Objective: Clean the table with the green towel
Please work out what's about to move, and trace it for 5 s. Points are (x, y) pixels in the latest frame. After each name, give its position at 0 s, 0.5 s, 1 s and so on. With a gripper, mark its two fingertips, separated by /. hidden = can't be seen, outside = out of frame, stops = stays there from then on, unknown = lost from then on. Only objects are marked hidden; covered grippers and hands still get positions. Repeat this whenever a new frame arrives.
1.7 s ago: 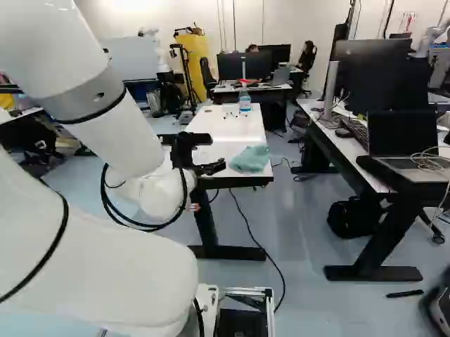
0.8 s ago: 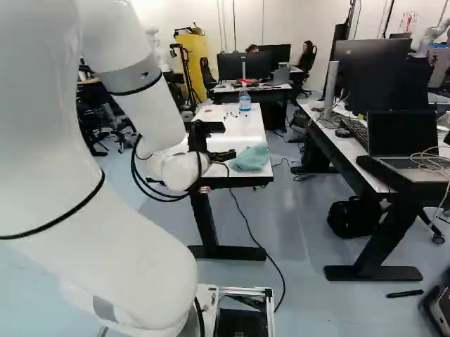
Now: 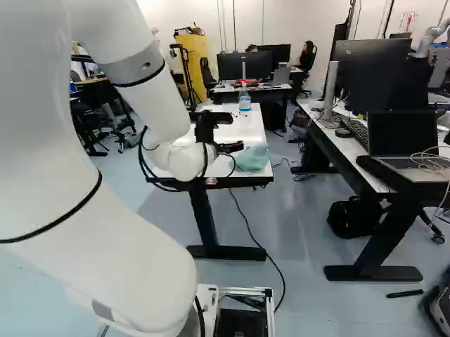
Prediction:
green towel: (251, 159) (251, 159) (251, 159) (251, 159) (251, 159) (251, 158) (251, 158) (251, 157) (251, 154) (248, 151) (246, 147)
robot's right gripper: (213, 143)/(242, 144) (221, 143)/(249, 145) (230, 147)/(258, 151) (236, 153)/(263, 157) (237, 155)/(264, 160) (241, 155)/(269, 160) (245, 155)/(267, 159) (254, 157)/(258, 158) (254, 150)/(259, 151) (253, 143)/(257, 144) (248, 142)/(252, 142)

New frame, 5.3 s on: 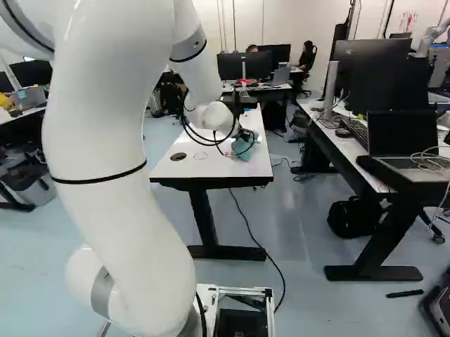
green towel: (244, 146) (241, 143) (242, 143) (241, 144) (240, 145) (240, 145) (240, 145) (238, 144) (235, 143) (233, 142) (227, 144)
robot's right gripper: (245, 141)/(249, 141) (242, 138)/(246, 139) (243, 139)/(246, 139) (243, 142)/(247, 142) (243, 143)/(247, 143) (243, 145)/(247, 146) (243, 146)/(246, 146) (243, 146)/(246, 146) (242, 144)/(246, 145) (235, 142)/(239, 142) (228, 143)/(231, 143)

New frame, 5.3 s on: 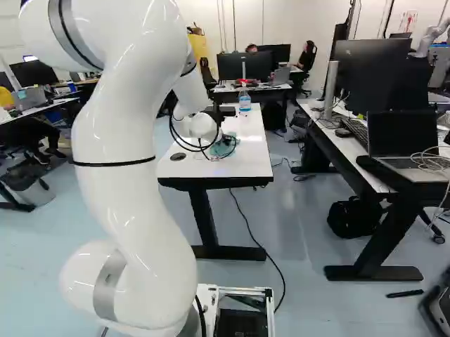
green towel: (224, 145) (225, 149) (231, 150) (235, 147) (236, 143) (229, 142) (221, 143) (217, 147) (220, 150) (226, 151) (230, 150)
robot's right gripper: (226, 145)/(230, 145) (228, 150)/(231, 150) (236, 150)/(240, 151) (243, 147)/(247, 147) (240, 143)/(243, 143) (232, 142)/(235, 142) (223, 143)/(227, 143) (221, 147)/(224, 147) (224, 151)/(228, 151) (234, 151)/(237, 152) (236, 149)/(239, 149)

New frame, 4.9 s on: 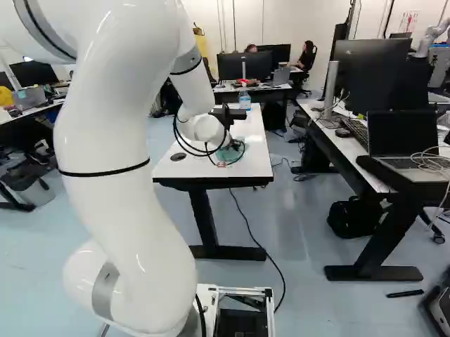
green towel: (230, 150) (231, 151) (231, 152) (232, 154) (235, 153) (237, 150) (237, 145) stops
robot's right gripper: (236, 150)/(239, 150) (235, 148)/(239, 148) (233, 151)/(237, 151) (235, 150)/(239, 151) (239, 148)/(242, 148) (239, 147)/(243, 148) (239, 139)/(243, 140) (238, 135)/(242, 135) (239, 134)/(242, 134) (239, 135)/(243, 136) (239, 139)/(242, 139)

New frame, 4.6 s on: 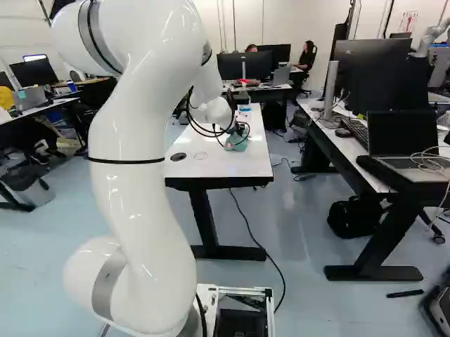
green towel: (237, 140) (236, 142) (236, 143) (236, 143) (232, 142) (227, 141) (223, 143) (226, 146) (233, 145) (234, 142) (228, 141)
robot's right gripper: (239, 136)/(242, 136) (239, 140)/(242, 140) (238, 144)/(242, 144) (238, 144)/(242, 144) (236, 141)/(240, 141) (228, 140)/(232, 140) (224, 143)/(227, 142) (228, 146)/(232, 146) (237, 145)/(240, 145) (236, 141)/(240, 141) (229, 140)/(233, 140)

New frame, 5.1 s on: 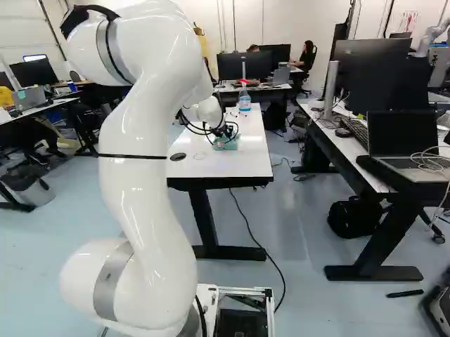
green towel: (226, 141) (221, 144) (225, 145) (229, 145) (234, 145) (237, 144) (238, 144) (238, 144) (234, 144) (225, 144) (217, 146)
robot's right gripper: (227, 140)/(231, 140) (224, 143)/(227, 143) (229, 145)/(233, 145) (229, 141)/(233, 141) (234, 140)/(238, 140) (242, 139)/(245, 139) (242, 138)/(246, 139) (241, 139)/(245, 140) (236, 138)/(240, 138) (227, 139)/(231, 139) (219, 140)/(223, 140)

